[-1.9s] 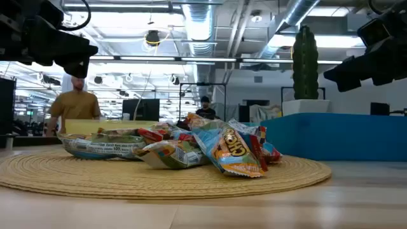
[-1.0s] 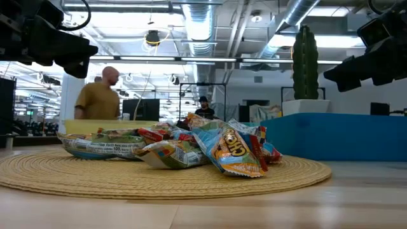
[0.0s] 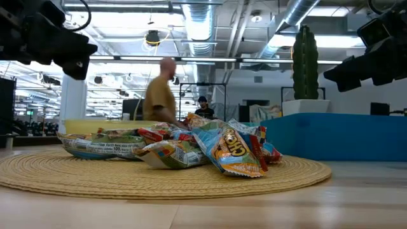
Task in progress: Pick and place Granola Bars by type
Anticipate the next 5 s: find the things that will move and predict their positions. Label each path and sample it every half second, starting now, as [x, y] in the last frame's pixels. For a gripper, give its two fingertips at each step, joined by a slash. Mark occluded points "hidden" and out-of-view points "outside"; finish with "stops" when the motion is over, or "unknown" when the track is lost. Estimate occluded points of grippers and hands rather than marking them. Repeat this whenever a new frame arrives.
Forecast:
red and blue granola bar: [132, 138] [132, 138] [132, 138] [132, 138] [132, 138] [132, 138] [132, 138] [132, 138] [132, 135] [139, 117] [149, 83]
red and blue granola bar: [169, 134] [169, 134] [169, 134] [169, 134] [169, 134] [169, 134] [169, 134] [169, 134] [170, 131] [180, 128] [176, 134]
left gripper: [83, 79]/[97, 48] [84, 74]/[106, 52] [88, 73]/[114, 60] [98, 94]/[118, 86] [109, 114]/[122, 111] [112, 124]/[127, 121] [112, 135]/[126, 132] [115, 137]/[124, 135] [116, 135]/[121, 133] [120, 117]/[124, 115] [133, 87]/[137, 84]

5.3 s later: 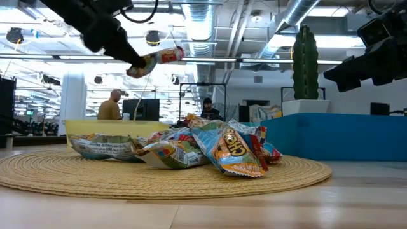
red and blue granola bar: [155, 60] [148, 57] [136, 69] [119, 87] [101, 107] hidden hidden hidden hidden hidden hidden
left gripper: [142, 67]/[146, 64] [137, 63]/[140, 61] [126, 74]/[130, 71] [110, 89]/[113, 87] [94, 107]/[97, 105] [90, 120]/[93, 119] [89, 124]/[95, 123] [99, 119]/[106, 118] [122, 100]/[128, 97] [134, 83]/[139, 78] [132, 76]/[136, 71]

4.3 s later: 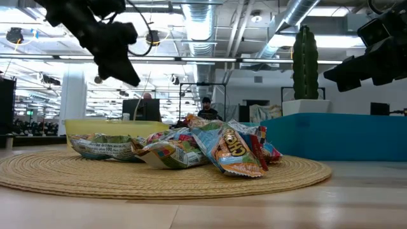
red and blue granola bar: [170, 139] [170, 139] [170, 139] [170, 139] [170, 139] [170, 139] [170, 141] [169, 142] [167, 141] [183, 113] [197, 75]
red and blue granola bar: [203, 144] [203, 144] [203, 144] [203, 144] [203, 144] [203, 144] [203, 144] [203, 144] [203, 144] [216, 130] [212, 137]
orange peanut butter granola bar: [228, 148] [228, 148] [228, 148] [228, 148] [228, 148] [228, 148] [228, 148] [228, 148] [228, 148] [238, 159] [242, 162]
red, blue and green granola bar: [247, 142] [247, 142] [247, 142] [247, 142] [247, 142] [247, 142] [247, 142] [247, 142] [247, 142] [262, 145] [267, 147]
left gripper: [135, 86]/[140, 81] [133, 79]/[137, 73] [130, 71]/[135, 66] [143, 73]/[149, 68] [167, 88]/[177, 81] [156, 123]/[169, 114] [160, 140]/[176, 135] [162, 143]/[174, 139] [167, 139]/[173, 136] [187, 110]/[192, 107] [200, 73]/[203, 69]

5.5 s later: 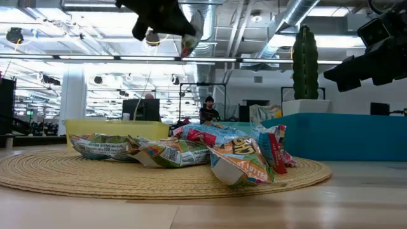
red and blue granola bar: [192, 36] [191, 38] [169, 73] [141, 93] hidden hidden hidden hidden hidden hidden hidden
left gripper: [193, 35]/[196, 32] [191, 39]/[195, 36] [170, 73]/[173, 71] [142, 93]/[146, 91] [126, 103]/[130, 102] [119, 113]/[124, 112] [113, 123]/[119, 122] [119, 115]/[125, 114] [133, 96]/[139, 93] [148, 76]/[152, 73] [151, 64]/[155, 60]

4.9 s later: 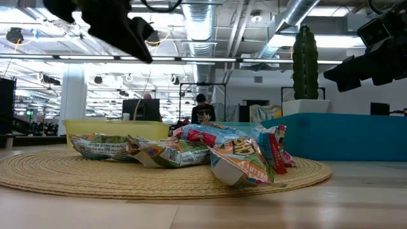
red and blue granola bar: [212, 137] [212, 137] [212, 137] [212, 137] [213, 137] [215, 138] [216, 139] [222, 130] [219, 118] [205, 101] [190, 84]
red, blue and green granola bar: [267, 147] [267, 147] [267, 147] [267, 147] [270, 147] [273, 147] [277, 148] [294, 150] [306, 152] [309, 153] [313, 154]
left gripper: [148, 63]/[152, 60] [163, 66]/[167, 62] [195, 78]/[201, 75] [193, 121]/[205, 116] [194, 133]/[205, 129] [195, 139]/[204, 135] [196, 144]/[203, 141] [199, 129]/[205, 125] [197, 114]/[202, 110] [187, 97]/[192, 94] [177, 81]/[181, 78]

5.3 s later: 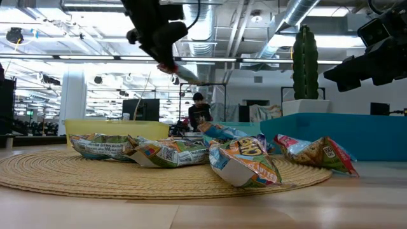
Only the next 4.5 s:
red and blue granola bar: [181, 74] [160, 91] [139, 107] [122, 121] hidden hidden hidden hidden hidden hidden
left gripper: [170, 71]/[174, 68] [151, 89]/[156, 87] [132, 107]/[138, 106] [117, 122]/[125, 121] [120, 120]/[129, 120] [129, 113]/[140, 114] [159, 92]/[165, 88] [138, 88]/[145, 86] [95, 109]/[115, 109] [82, 135]/[107, 132]

